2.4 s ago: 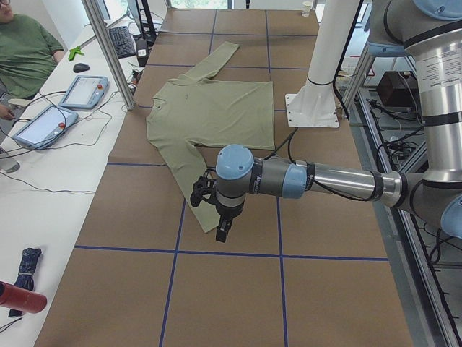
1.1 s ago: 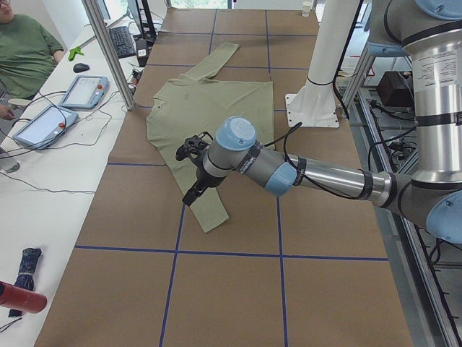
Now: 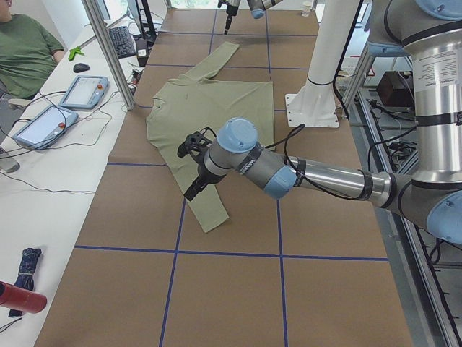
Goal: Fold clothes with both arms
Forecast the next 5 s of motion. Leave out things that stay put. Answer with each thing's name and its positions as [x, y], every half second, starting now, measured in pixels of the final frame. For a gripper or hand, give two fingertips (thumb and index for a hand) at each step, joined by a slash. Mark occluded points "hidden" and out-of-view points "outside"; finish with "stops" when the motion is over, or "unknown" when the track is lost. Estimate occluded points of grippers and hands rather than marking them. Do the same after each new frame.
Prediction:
robot's left gripper: [189, 197]/[207, 178] [190, 197]/[208, 178] [190, 197]/[208, 178] [191, 197]/[208, 178] [192, 197]/[209, 179] [192, 197]/[209, 179] [192, 198]/[209, 179] [192, 198]/[209, 179] [193, 199]/[210, 180] [195, 202]/[212, 183] [197, 204]/[213, 184]
robot's right gripper: [226, 35]/[227, 31] [225, 43]/[225, 39] [224, 45]/[225, 41] [225, 46]/[225, 42] [225, 46]/[225, 43] [224, 44]/[224, 44] [220, 38]/[220, 38] [206, 41]/[206, 41] [184, 63]/[185, 63] [183, 88]/[183, 88] [187, 100]/[187, 100]

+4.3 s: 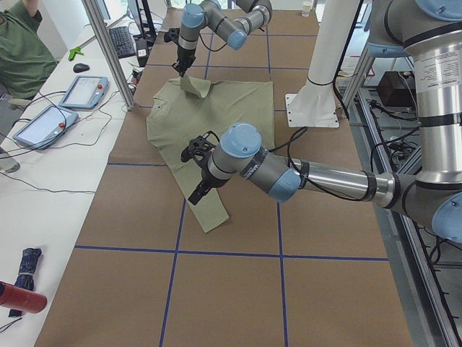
human hand on the left: [22, 100]/[31, 103] [22, 100]/[31, 103] [22, 100]/[31, 103] [18, 98]/[25, 101] [12, 92]/[14, 97] [8, 90]/[7, 96] [10, 97]/[10, 103] [13, 104]/[14, 110] [15, 109]/[16, 115] stops
robot's left gripper: [194, 200]/[211, 181] [197, 203]/[213, 184] [197, 204]/[213, 184] [196, 203]/[213, 184] [189, 188]/[207, 170] [181, 173]/[201, 157] [183, 155]/[203, 142] [190, 164]/[207, 152] [203, 187]/[219, 175] [214, 213]/[230, 201] [222, 217]/[238, 207]
robot's right gripper: [182, 77]/[182, 77] [186, 98]/[186, 98] [184, 102]/[186, 101] [179, 104]/[187, 100] [172, 91]/[185, 83] [166, 66]/[177, 57] [173, 49]/[180, 40] [183, 28]/[185, 20] [200, 9]/[198, 1] [213, 3]/outside [214, 3]/outside

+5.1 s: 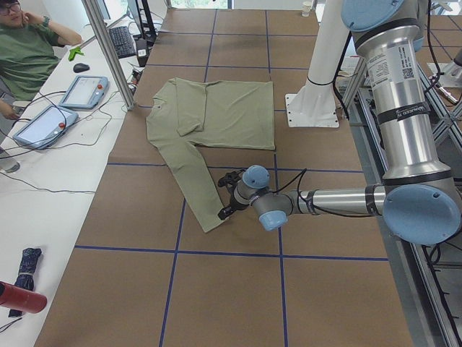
olive green long-sleeve shirt: [204, 125] [204, 125] [204, 125] [204, 124] [204, 122] [205, 119] [207, 116] [209, 115] stops
robot's left gripper: [223, 218]/[239, 208] [222, 222]/[235, 213] [222, 222]/[232, 216] [225, 213]/[226, 212] [205, 179]/[206, 179] [179, 129]/[179, 129] [182, 87]/[182, 87] [198, 76]/[198, 76] [209, 74]/[209, 74] [208, 77]/[212, 71] [191, 83]/[202, 74]
robot's right gripper: [215, 3]/outside [215, 2]/outside [215, 3]/outside [215, 3]/outside [217, 3]/outside [217, 4]/outside [218, 4]/outside [218, 4]/outside [218, 3]/outside [216, 3]/outside [212, 12]/[209, 5]

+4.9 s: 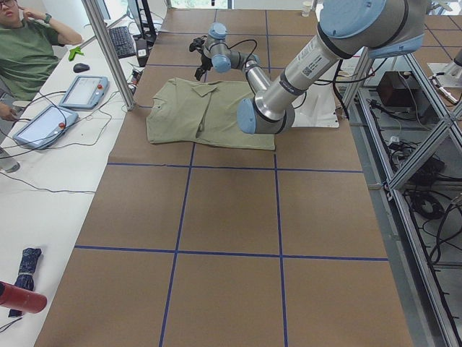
robot's left gripper: [198, 80]/[208, 71] [174, 90]/[187, 83] [167, 112]/[183, 104] [167, 123]/[183, 114] [173, 122]/[189, 112] [174, 122]/[190, 113] [175, 124]/[191, 114] stops
robot's right gripper: [213, 7]/[210, 1] [207, 29]/[206, 22] [208, 55]/[208, 46] [201, 78]/[203, 68] [198, 91]/[200, 83] [201, 96]/[203, 90] [201, 98]/[202, 93] [201, 98]/[202, 93] [202, 96]/[202, 95] [201, 92]/[201, 92] [203, 82]/[203, 82]

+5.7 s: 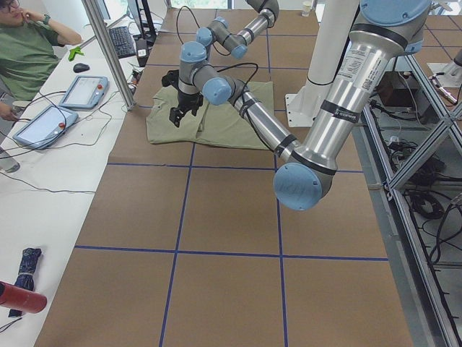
robot's left gripper: [177, 126]/[193, 116] [178, 128]/[194, 118] [181, 127]/[196, 116] [182, 125]/[198, 113] [186, 119]/[202, 109] [191, 112]/[206, 100] [215, 132]/[224, 116] [246, 135]/[246, 123] [262, 137]/[261, 126] [268, 145]/[267, 134] [272, 150]/[271, 140]
robot's right gripper: [199, 75]/[199, 75] [196, 78]/[196, 74] [199, 76]/[200, 66] [216, 65]/[218, 58] [231, 59]/[234, 54] [245, 58]/[249, 54] [251, 61]/[256, 58] stops

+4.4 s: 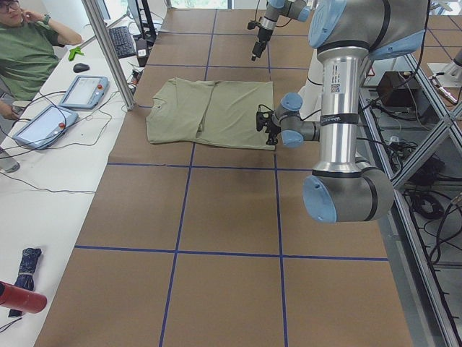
robot's left gripper: [267, 144]/[266, 133] [271, 150]/[271, 139] [273, 151]/[272, 140] [274, 150]/[274, 141] [275, 149]/[274, 141] [275, 150]/[274, 143] [274, 147]/[274, 146] [273, 140]/[273, 140] [271, 134]/[271, 134] [269, 131]/[269, 131] [269, 130]/[269, 130]
robot's right gripper: [253, 62]/[258, 59] [253, 62]/[258, 59] [253, 62]/[258, 59] [253, 62]/[258, 59] [253, 62]/[258, 59] [252, 62]/[258, 59] [253, 62]/[258, 59] [253, 64]/[259, 61] [259, 70]/[265, 68] [265, 80]/[269, 77] [267, 82]/[271, 80]

